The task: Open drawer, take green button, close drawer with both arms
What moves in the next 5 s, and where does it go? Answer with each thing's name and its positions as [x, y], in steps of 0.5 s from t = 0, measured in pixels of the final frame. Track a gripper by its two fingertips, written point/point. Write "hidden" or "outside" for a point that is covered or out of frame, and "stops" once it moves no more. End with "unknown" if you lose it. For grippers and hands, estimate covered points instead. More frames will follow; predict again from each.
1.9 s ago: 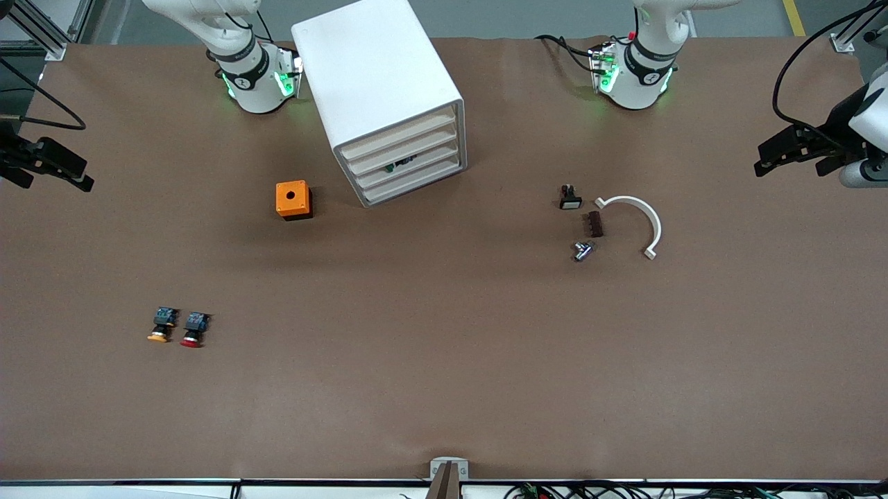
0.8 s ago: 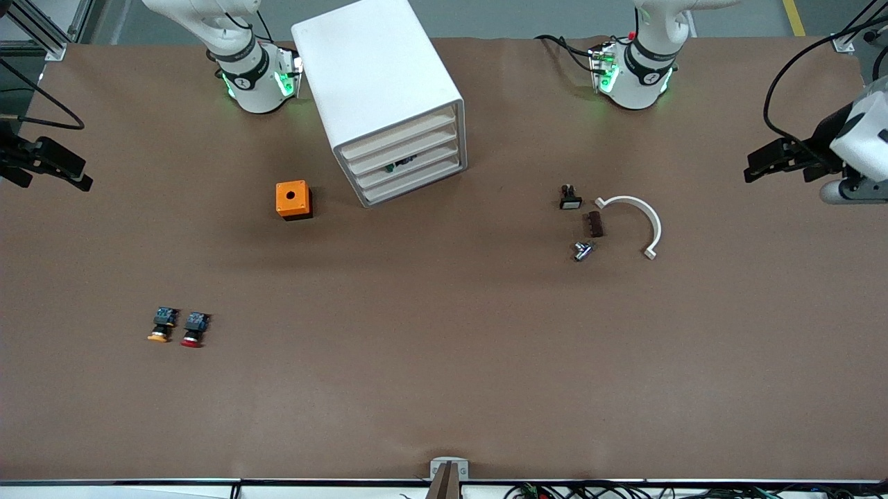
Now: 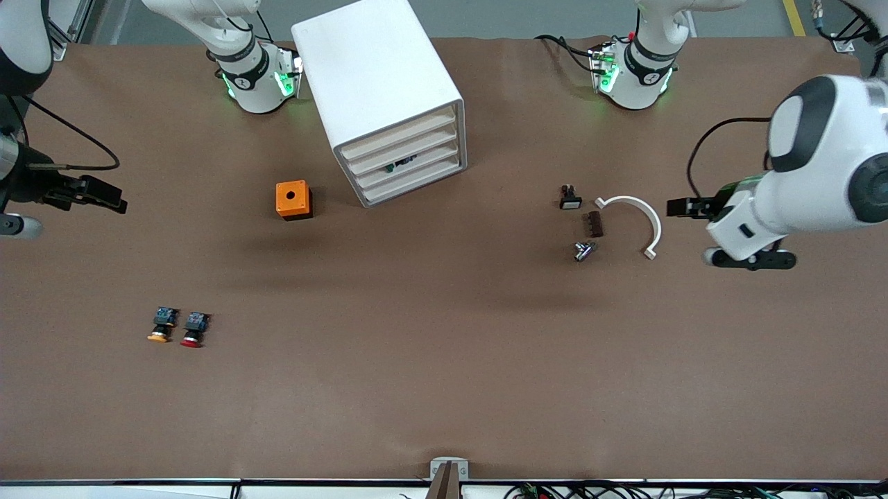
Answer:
robot's left gripper: [670, 212]/[717, 213] [597, 219]/[640, 209] [523, 239]/[552, 212] [491, 244]/[505, 210] [464, 225]/[468, 194] [448, 206]/[447, 180] [440, 173]/[440, 160] [440, 159]/[440, 147] [436, 149]/[436, 142] [437, 148]/[437, 146] [444, 162]/[444, 159]
robot's right gripper: [73, 206]/[124, 209] [111, 222]/[159, 222] [141, 245]/[186, 246] [189, 237]/[232, 251] [227, 220]/[262, 244] [239, 220]/[268, 251] [246, 229]/[274, 259] [262, 225]/[291, 256] [273, 222]/[300, 255] [287, 221]/[311, 258] [301, 218]/[325, 256]

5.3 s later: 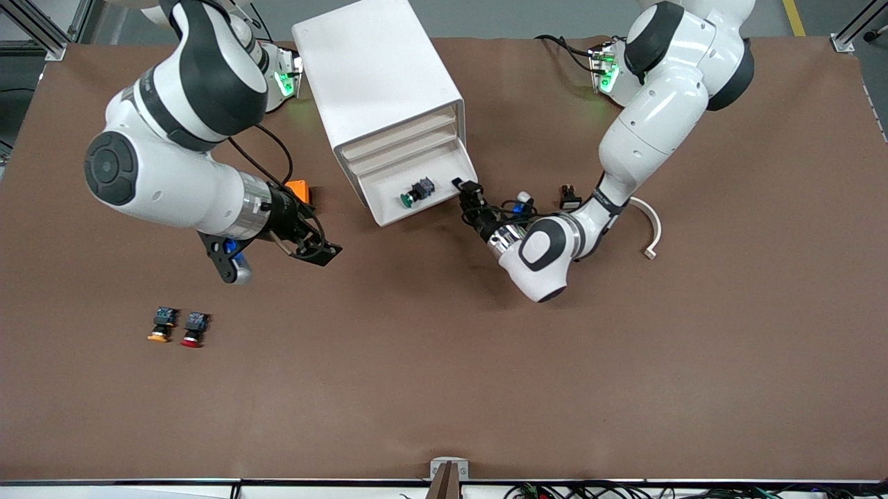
green push button: [418, 191] [426, 212] [426, 212] [426, 212] [426, 212] [426, 212] [426, 212] [406, 225] [366, 250] [293, 291] [249, 315]
white drawer: [405, 157] [413, 176] stops
robot's left gripper: [453, 182]/[453, 179] [462, 203]/[462, 198] [463, 213]/[465, 195] [468, 237]/[480, 206] [488, 252]/[509, 220] [500, 265]/[527, 237] [514, 282]/[544, 258] [511, 290]/[543, 269] [501, 291]/[534, 272] [480, 275]/[514, 258] [455, 252]/[489, 236]
robot's right gripper: [313, 212]/[338, 249] [333, 203]/[364, 236] [379, 202]/[407, 234] [406, 192]/[433, 220] [409, 191]/[435, 217] [420, 189]/[445, 213] [425, 199]/[437, 210] [420, 205]/[431, 216] [372, 230]/[385, 242] [293, 267]/[310, 275] [236, 298]/[254, 303]

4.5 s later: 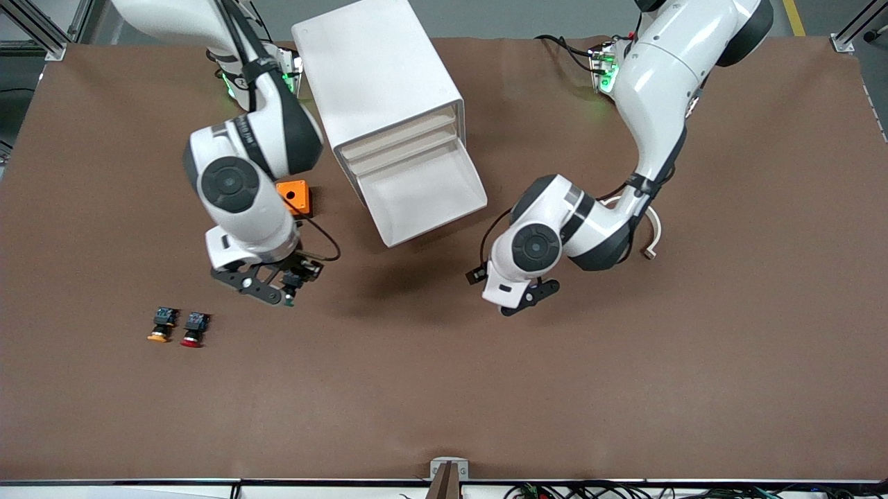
green push button: [287, 294] [246, 317] [218, 334] [223, 335] [230, 333] stops
white drawer: [413, 176] [413, 176] [412, 173] [406, 162] [399, 147] [394, 136] stops
robot's left gripper: [478, 273]/[512, 256] [453, 250]/[488, 234] [430, 234]/[465, 222] [422, 223]/[456, 211] [413, 208]/[445, 194] [402, 195]/[433, 178] [395, 184]/[425, 166] [395, 184]/[425, 166] [408, 215]/[440, 199] [450, 266]/[484, 247] [536, 263]/[577, 248]
robot's right gripper: [287, 269]/[305, 277] [233, 301]/[251, 305] [209, 320]/[226, 323] [223, 324]/[239, 326] [220, 321]/[241, 324] [194, 322]/[231, 326] [152, 304]/[193, 305] [123, 260]/[169, 260] [99, 217]/[148, 216] [69, 195]/[122, 195] [50, 191]/[107, 191]

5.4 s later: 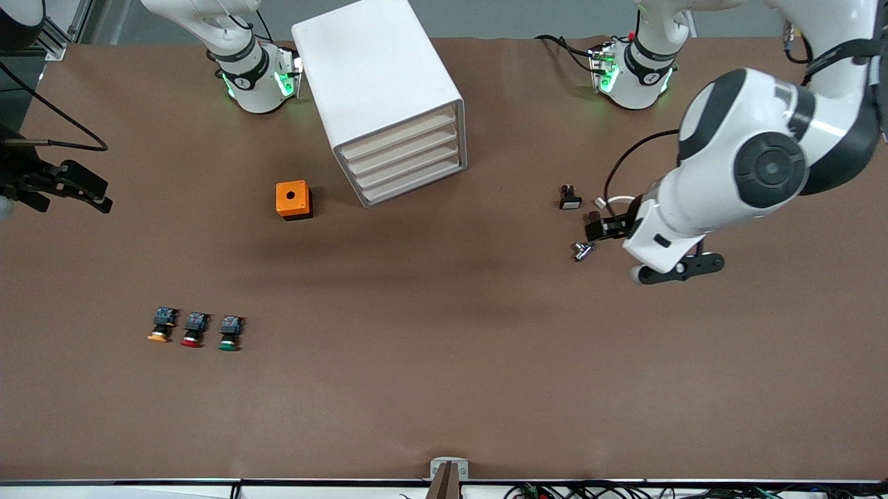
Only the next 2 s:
robot's left gripper: [594, 236]/[641, 227] [652, 214]/[703, 211] [729, 185]/[781, 185] [747, 190]/[801, 189] [764, 189]/[821, 187]

